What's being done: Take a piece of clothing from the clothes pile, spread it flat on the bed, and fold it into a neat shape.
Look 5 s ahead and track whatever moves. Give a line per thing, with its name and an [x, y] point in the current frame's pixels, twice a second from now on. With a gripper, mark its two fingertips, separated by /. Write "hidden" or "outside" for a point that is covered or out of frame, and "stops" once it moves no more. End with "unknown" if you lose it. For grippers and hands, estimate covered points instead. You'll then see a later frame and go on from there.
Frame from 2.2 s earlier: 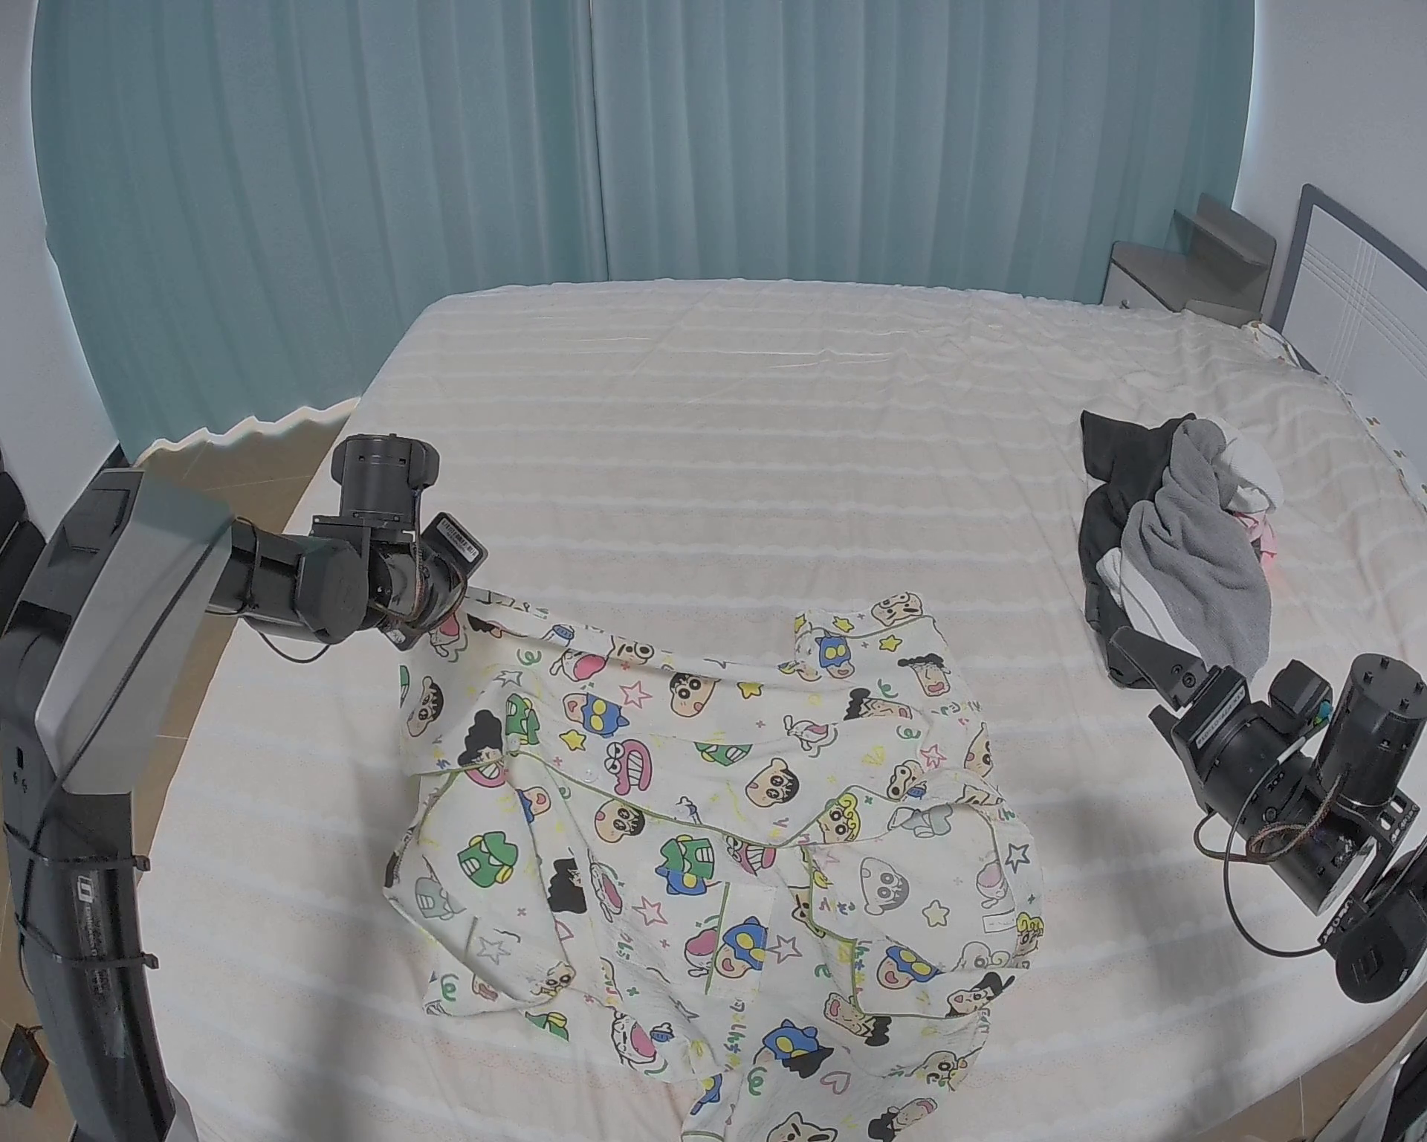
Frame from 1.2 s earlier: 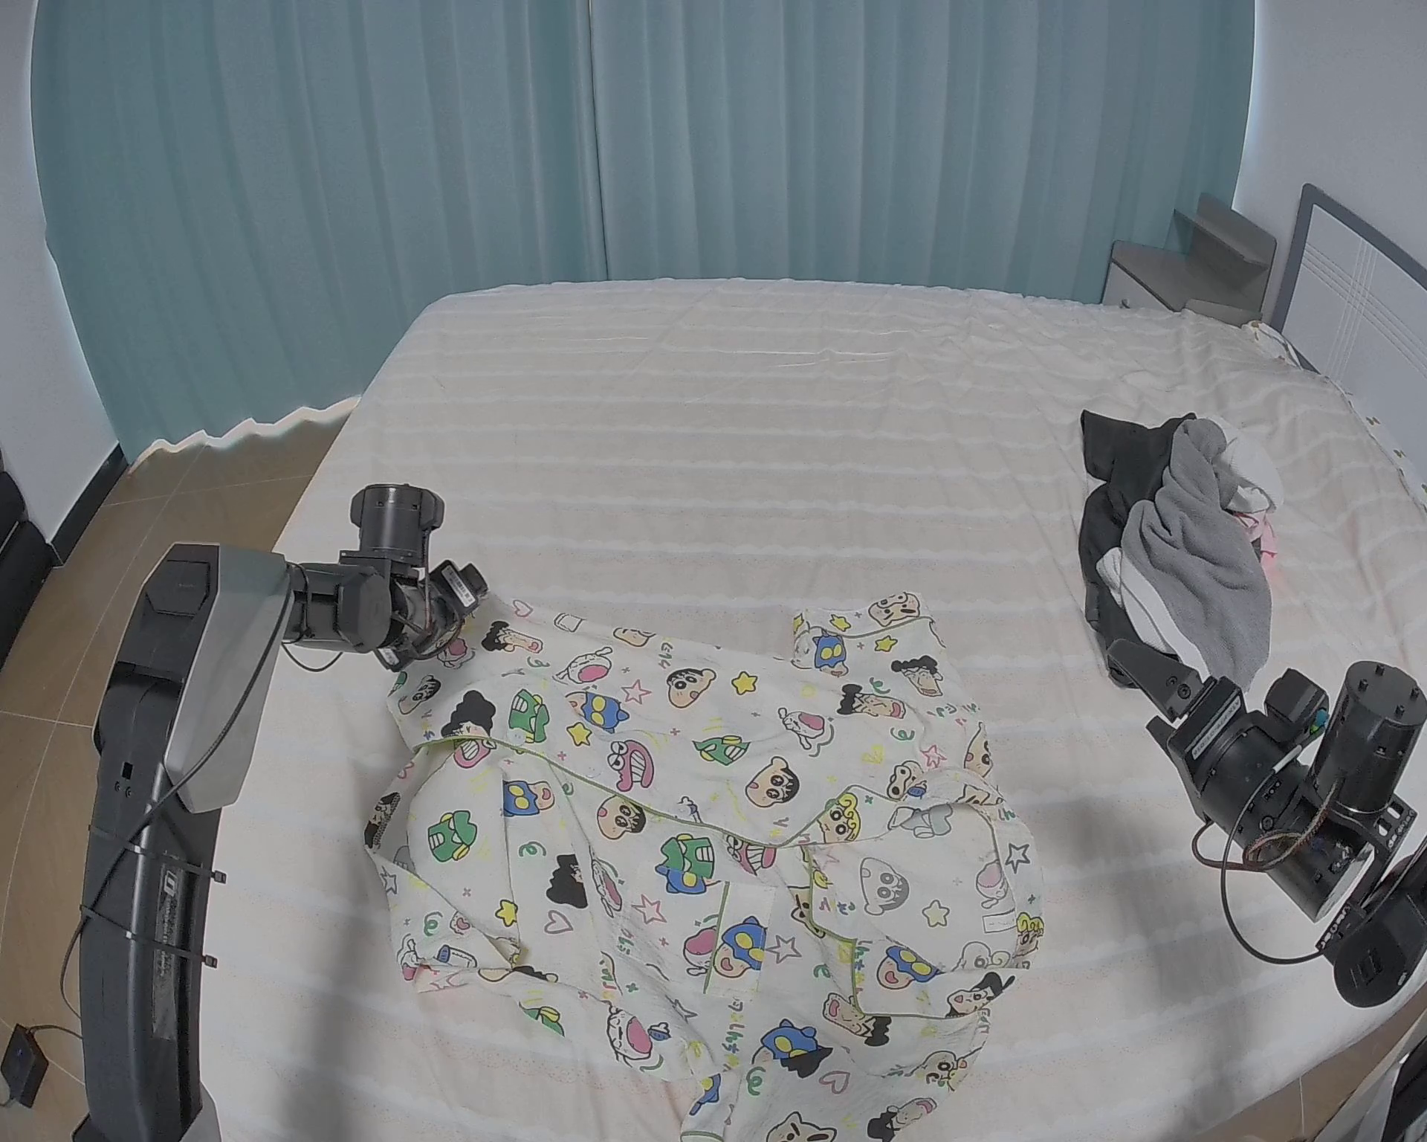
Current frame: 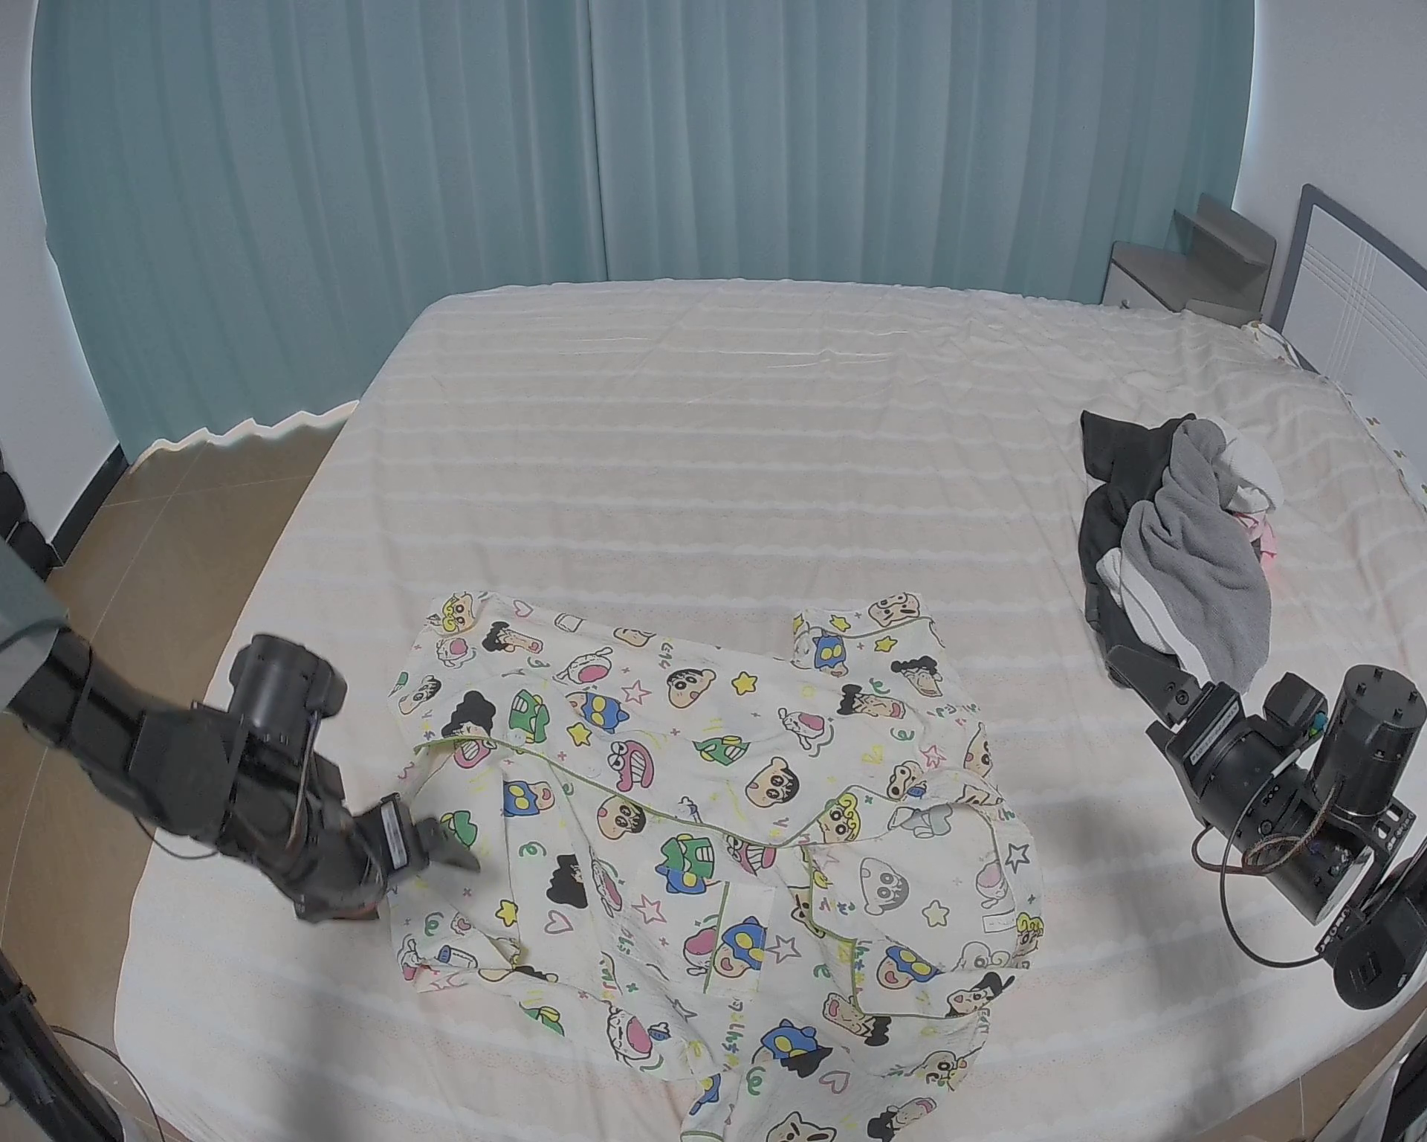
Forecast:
cartoon-print pajama shirt: [709, 852] [709, 852] [709, 852] [709, 852] [708, 852] [702, 855] [692, 861] [683, 872] [670, 882] [658, 889] [658, 890]
robot's left gripper: [376, 908]/[469, 861] [395, 985]/[507, 967] [408, 957]/[520, 940] [437, 949]/[473, 945] [408, 947]/[414, 946] [341, 951]/[345, 949] [310, 1004]/[314, 1002] [295, 1038]/[299, 1036] [262, 1056]/[266, 1055] [264, 1071]/[268, 1070] [275, 1070]/[297, 1060]
robot's right gripper: [1119, 643]/[1154, 717] [1117, 647]/[1152, 720] [1116, 647]/[1152, 720] [1112, 649]/[1148, 721] [1112, 651]/[1148, 723] [1112, 651]/[1148, 723] [1111, 656]/[1148, 727] [1101, 691]/[1145, 754] [1037, 811]/[1102, 849] [999, 776]/[1063, 817] [944, 683]/[1009, 733]

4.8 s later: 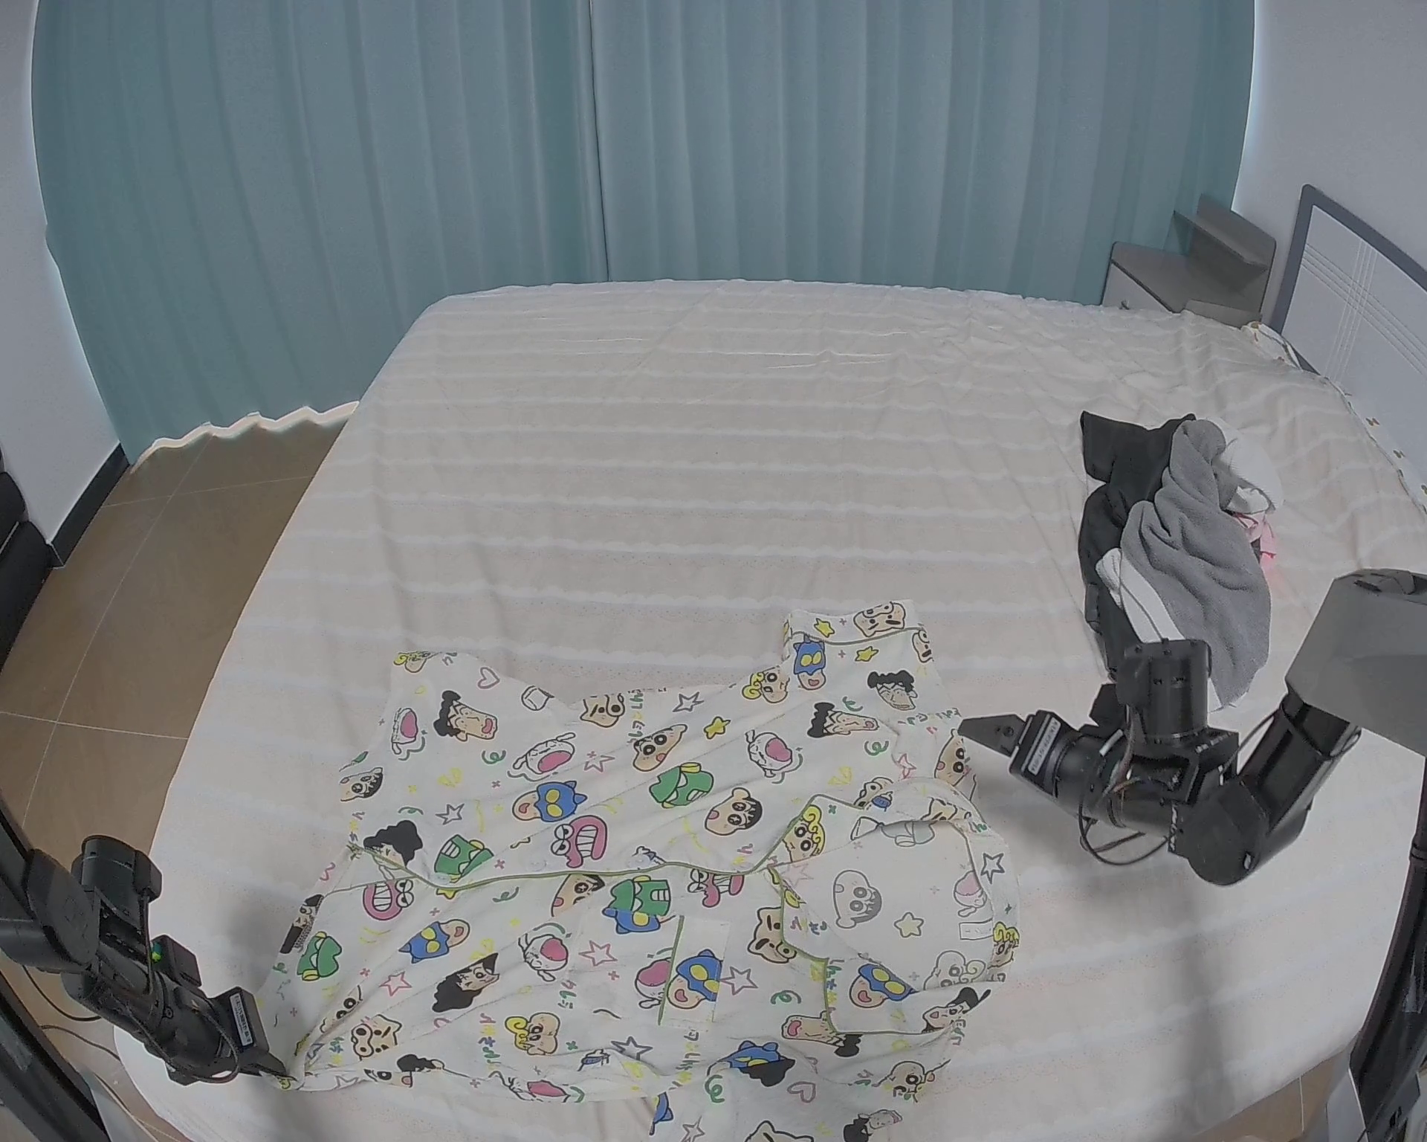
cartoon-print pajama shirt: [658, 890] [658, 890] [658, 890] [659, 889] [666, 882] [682, 871] stops
robot's left gripper: [277, 1071]/[281, 1069] [249, 1068]/[317, 1030] [221, 974]/[249, 895] [218, 958]/[239, 873] [223, 966]/[243, 882] [221, 942]/[244, 859] [258, 769]/[307, 689] [365, 687]/[428, 632] [413, 673]/[478, 633] [409, 667]/[474, 628] [431, 666]/[458, 653]
robot's right gripper: [963, 717]/[1029, 764] [925, 664]/[991, 715] [889, 663]/[957, 713] [905, 688]/[908, 690] [946, 630]/[948, 632] [961, 594]/[975, 607] [944, 622]/[1010, 676] [957, 703]/[1029, 753] [948, 715]/[1021, 762] stops

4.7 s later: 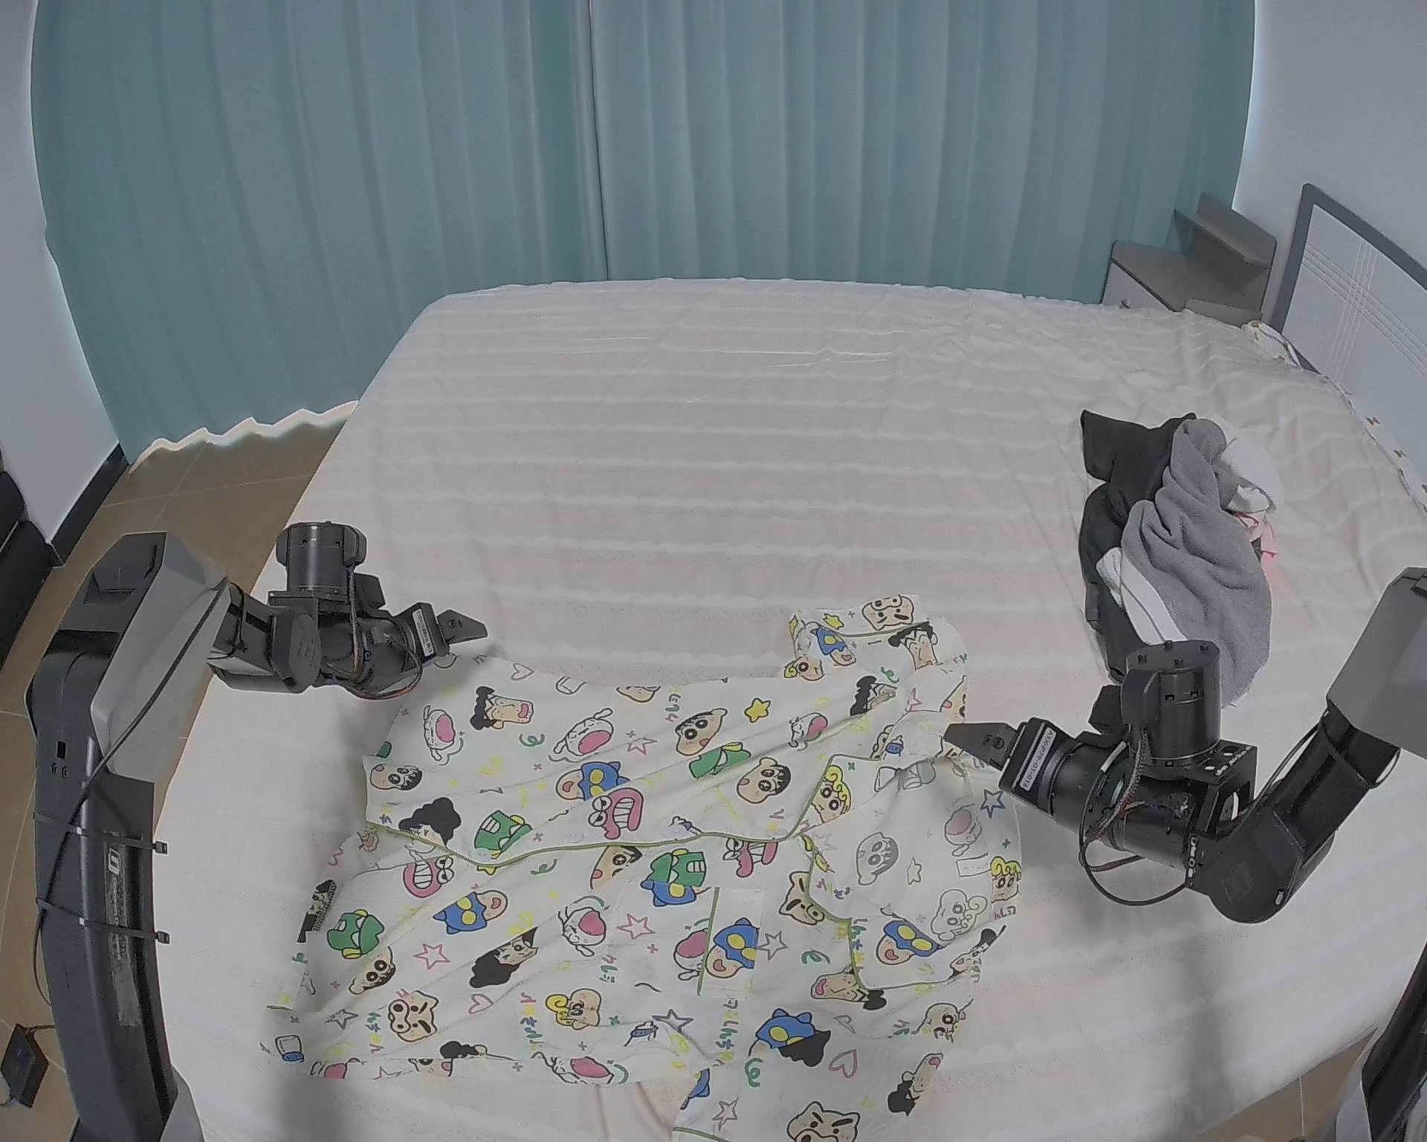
cartoon-print pajama shirt: [680, 874] [679, 872] [675, 867] [669, 863] [667, 863] [667, 863] [666, 860] [666, 819] [670, 759] [671, 743] [672, 743]
robot's left gripper: [408, 663]/[474, 627] [440, 658]/[443, 657] [421, 606]/[424, 605] [396, 585]/[399, 583] [389, 609]/[393, 606] [342, 591]/[398, 535] [317, 653]/[368, 590] [306, 812]/[357, 750] [302, 930]/[345, 871] [303, 942]/[344, 885] [303, 943]/[344, 885]
robot's right gripper: [950, 721]/[1024, 767] [950, 723]/[1023, 769] [949, 726]/[1022, 772] [948, 727]/[1022, 773] [947, 727]/[1021, 773] [952, 733]/[1026, 778] [967, 764]/[1042, 806] [962, 849]/[1041, 882] [878, 905]/[967, 925] [798, 924]/[897, 938] [773, 949]/[871, 953]

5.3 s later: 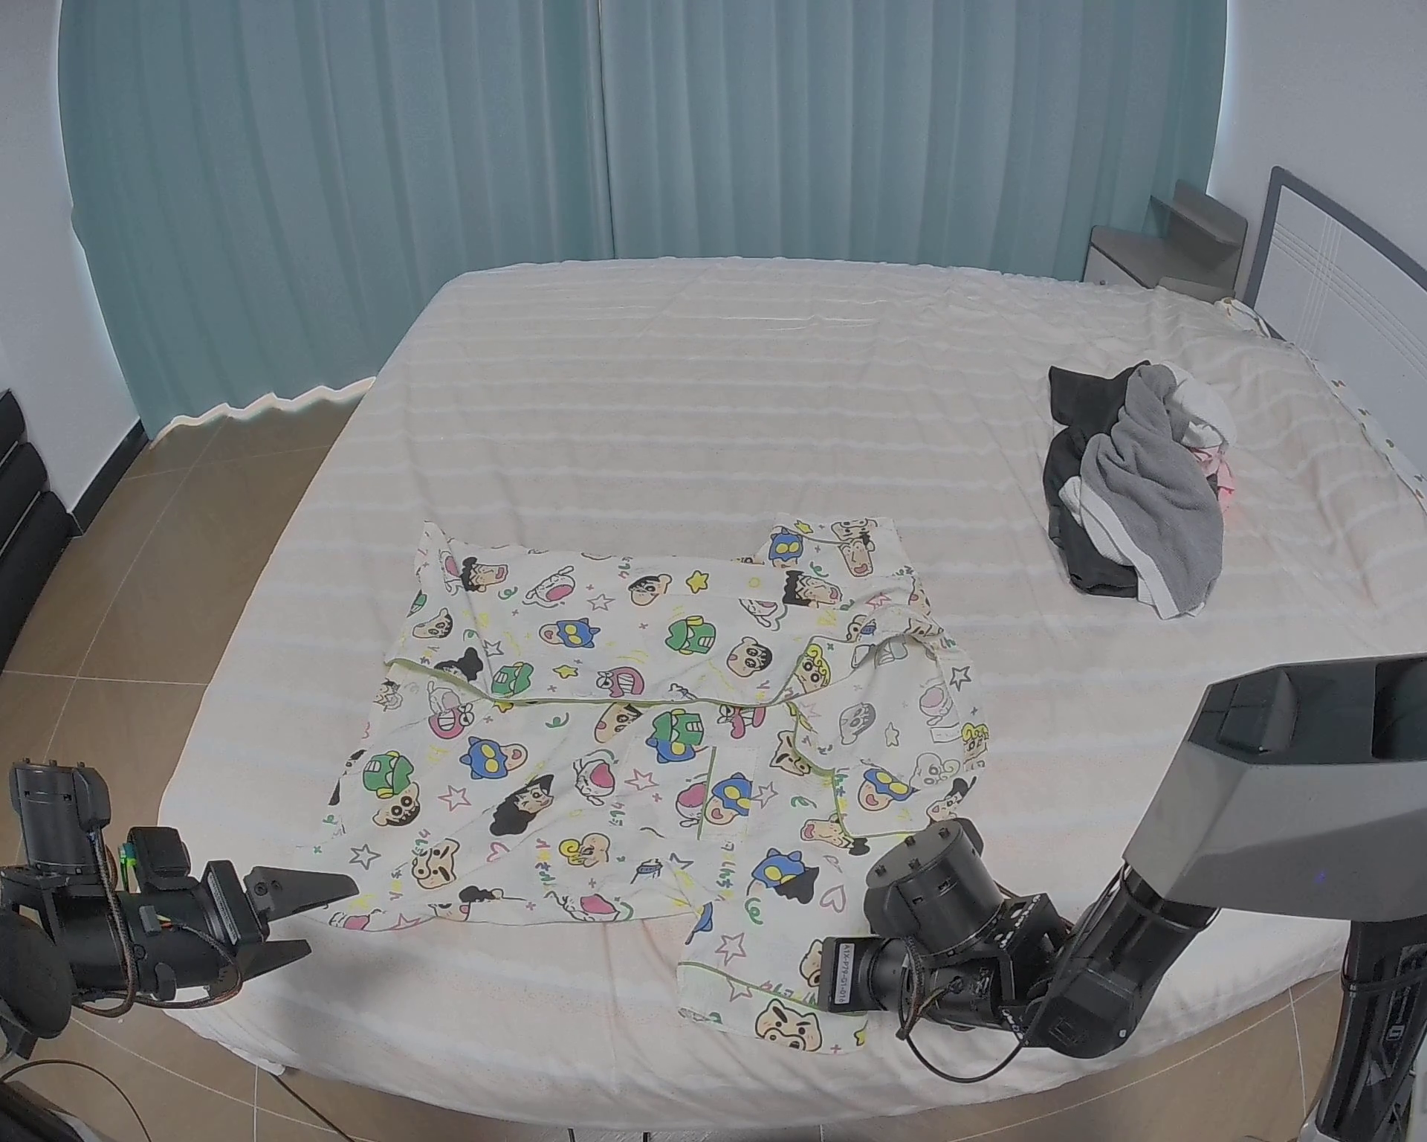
cartoon-print pajama shirt: [673, 743] [685, 758] [693, 769] stops
robot's left gripper: [303, 943]/[344, 885] [303, 944]/[345, 887] [304, 948]/[347, 892] [290, 963]/[355, 922] [298, 952]/[363, 912] [307, 816]/[354, 746] [334, 772]/[388, 713] [345, 776]/[399, 719] [371, 743]/[377, 737] [357, 704]/[359, 701] [343, 690]/[345, 688]
robot's right gripper: [824, 950]/[832, 950] [890, 983]/[895, 983] [929, 1005]/[934, 1005] [944, 1013]/[948, 1013] [946, 1019]/[950, 1018] [942, 1015]/[946, 1015] stops

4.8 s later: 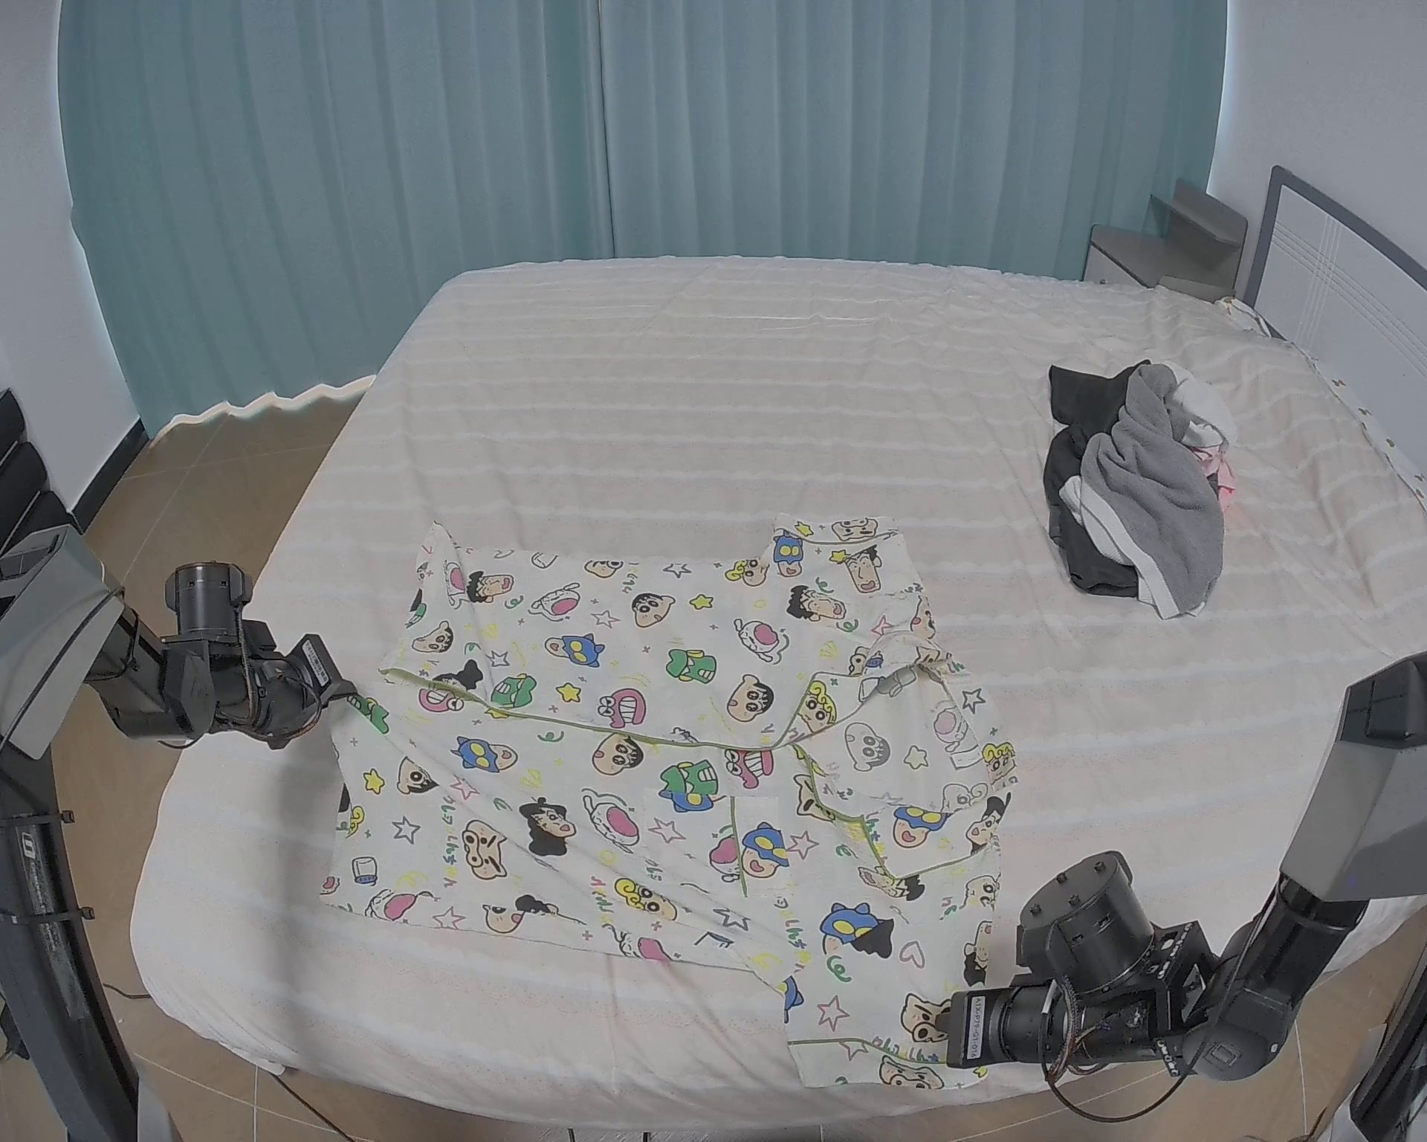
cartoon-print pajama shirt: [689, 769] [691, 772] [691, 772] [691, 772] [691, 772] [691, 772] [689, 774] [686, 788] [683, 807] [680, 827] [677, 827]
robot's left gripper: [343, 687]/[345, 685] [328, 713]/[362, 675] [298, 813]/[352, 762] [301, 933]/[360, 878] [318, 908]/[378, 848] [342, 890]/[392, 839] [362, 901]/[365, 899] [343, 938]/[347, 936] [332, 969]/[336, 967] [327, 1011]/[331, 1009] [318, 978]/[322, 976]
robot's right gripper: [935, 1011]/[940, 1010] [936, 1011]/[940, 1011] [938, 1013]/[942, 1013] [936, 1011]/[940, 1010] [932, 1003]/[936, 1003] [933, 1004]/[937, 1004] [939, 1010]/[943, 1010] [942, 1023]/[946, 1022] [953, 1046]/[957, 1045] [955, 1072]/[959, 1071] [937, 1046]/[941, 1045]

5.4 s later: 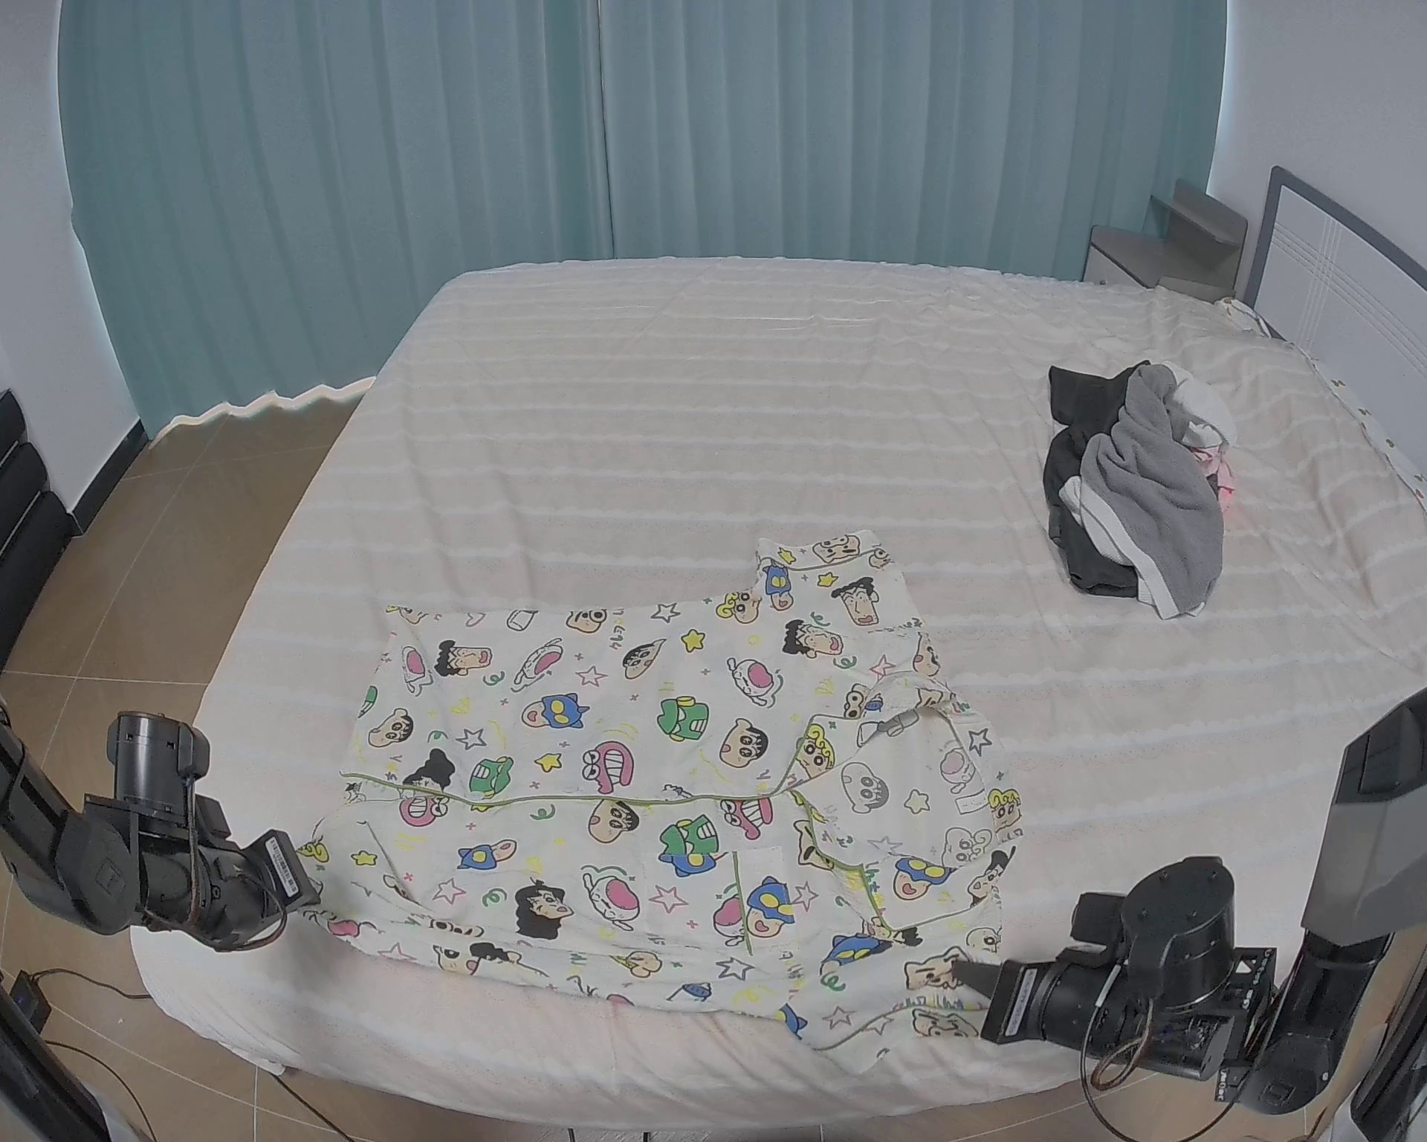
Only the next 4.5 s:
cartoon-print pajama shirt: [676, 805] [674, 761] [673, 746] stops
robot's left gripper: [307, 898]/[311, 895] [311, 801]/[314, 798] [337, 751]/[340, 748] [370, 727]/[373, 724] [349, 753]/[398, 690] [296, 756]/[344, 682] [306, 784]/[323, 680] [303, 802]/[289, 694] [310, 846]/[292, 739] [311, 848]/[294, 742]
robot's right gripper: [956, 958]/[960, 958] [971, 835]/[975, 835] [966, 765]/[969, 766] [954, 756]/[957, 757] [956, 753]/[959, 754] [919, 745]/[997, 769] [980, 706]/[1058, 741] [921, 797]/[996, 867] [878, 809]/[948, 886] [857, 800]/[926, 877]

